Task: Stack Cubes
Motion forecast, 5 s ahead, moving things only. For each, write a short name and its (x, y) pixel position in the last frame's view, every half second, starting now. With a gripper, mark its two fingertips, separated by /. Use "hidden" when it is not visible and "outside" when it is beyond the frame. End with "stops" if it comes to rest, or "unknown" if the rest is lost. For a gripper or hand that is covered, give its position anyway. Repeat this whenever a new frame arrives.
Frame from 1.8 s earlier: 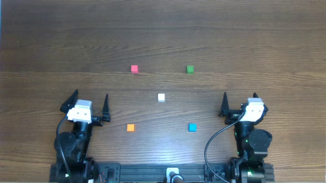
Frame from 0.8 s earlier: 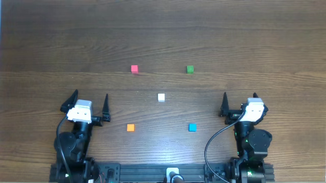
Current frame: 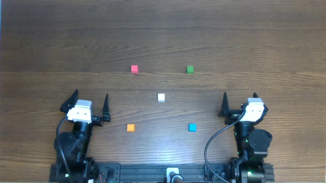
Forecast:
robot's left gripper: (78, 90)/(106, 94) (81, 90)/(108, 94) (90, 76)/(114, 76) (118, 54)/(140, 54) (125, 65)/(146, 65) (125, 68)/(142, 67) (129, 68)/(142, 68) (133, 68)/(138, 68) (138, 76)/(143, 76) (159, 93)/(165, 92) (160, 95)/(166, 94)

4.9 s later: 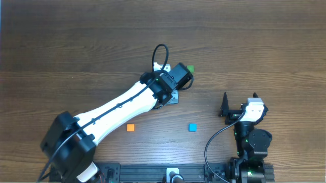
robot's left gripper: (161, 94)/(166, 93) (158, 95)/(163, 95) (160, 95)/(165, 94) (160, 95)/(165, 94) (159, 94)/(165, 94) (158, 95)/(165, 94) (153, 94)/(169, 93) (142, 93)/(168, 89) (116, 130)/(139, 124) (124, 127)/(146, 123) (122, 127)/(143, 126)

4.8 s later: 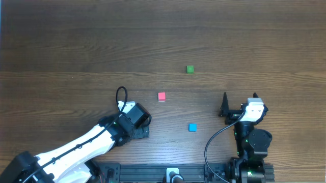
robot's left gripper: (123, 128)/(144, 125) (125, 126)/(140, 126) (130, 126)/(135, 126) (138, 110)/(144, 110) (156, 91)/(161, 91) (158, 92)/(164, 92) (159, 93)/(165, 92) (157, 93)/(167, 92) (147, 81)/(172, 79) (103, 54)/(132, 45) (57, 66)/(86, 58)

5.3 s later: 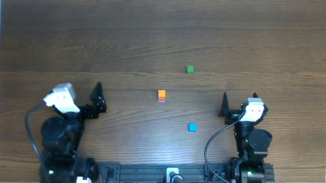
robot's left gripper: (71, 85)/(98, 82) (82, 93)/(108, 94) (79, 92)/(106, 93) (77, 91)/(104, 93) (74, 92)/(101, 92) stops
robot's right gripper: (226, 94)/(252, 94) (226, 94)/(252, 94) (226, 94)/(252, 94) (226, 94)/(252, 94) (226, 93)/(253, 94) (228, 90)/(255, 90) (234, 71)/(268, 68) (185, 66)/(209, 63) (178, 72)/(200, 73) (180, 64)/(203, 65) (180, 70)/(202, 70)

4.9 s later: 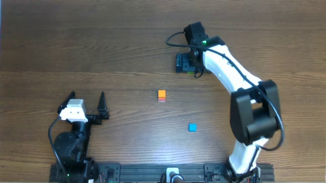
robot's right gripper: (180, 68)/(202, 68) (181, 71)/(198, 70) (185, 71)/(194, 70) (188, 70)/(192, 70) (185, 76)/(189, 76) (160, 91)/(165, 90) (157, 92)/(162, 92) stops

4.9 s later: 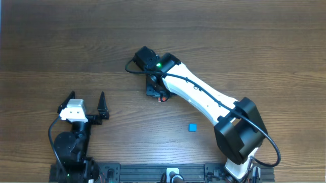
robot's right gripper: (158, 92)/(163, 92) (158, 93)/(164, 93) (149, 94)/(173, 93) (156, 92)/(182, 91) (182, 117)/(208, 118) (180, 127)/(204, 129) (185, 128)/(199, 129) (188, 127)/(195, 128) (191, 128)/(195, 129) (181, 99)/(186, 99) (165, 85)/(170, 85)

